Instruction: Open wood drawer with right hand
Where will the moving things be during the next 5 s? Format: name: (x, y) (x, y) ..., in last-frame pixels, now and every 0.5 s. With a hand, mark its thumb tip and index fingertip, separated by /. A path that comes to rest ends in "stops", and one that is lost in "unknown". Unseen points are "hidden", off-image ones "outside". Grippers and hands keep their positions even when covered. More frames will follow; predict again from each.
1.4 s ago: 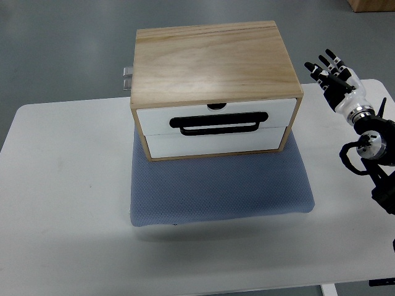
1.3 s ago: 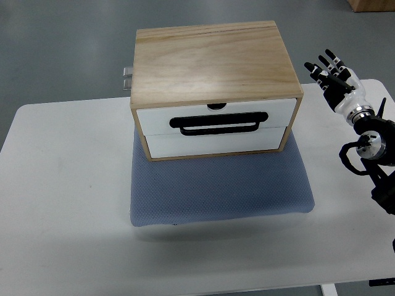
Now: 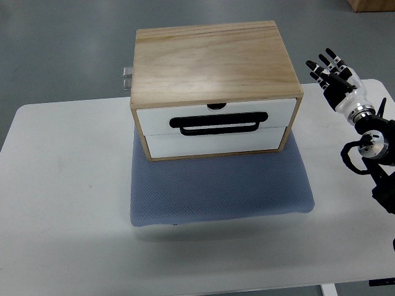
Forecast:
white-front wooden drawer with black handle: (217, 116) (217, 116) (217, 116) (217, 116) (217, 116) (217, 116) (217, 116) (217, 116) (217, 118) (220, 129) (223, 139)
black and white robot hand: (321, 74)/(307, 62) (320, 74)/(306, 62) (343, 61)/(321, 53) (340, 32)/(316, 31) (285, 55)/(267, 36) (251, 100)/(230, 65) (243, 134)/(210, 95) (235, 157)/(197, 117) (236, 165)/(202, 126) (247, 182)/(204, 144) (266, 202)/(214, 165)

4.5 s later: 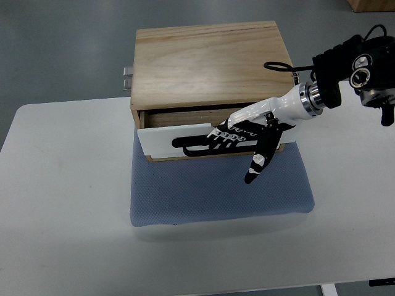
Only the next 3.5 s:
white-front wooden drawer with black handle: (220, 129) (223, 139) stops
black and white robot hand: (247, 182)/(204, 144) (266, 202)/(214, 165) outside outside outside outside (337, 30)/(324, 21) (327, 51)/(315, 42)

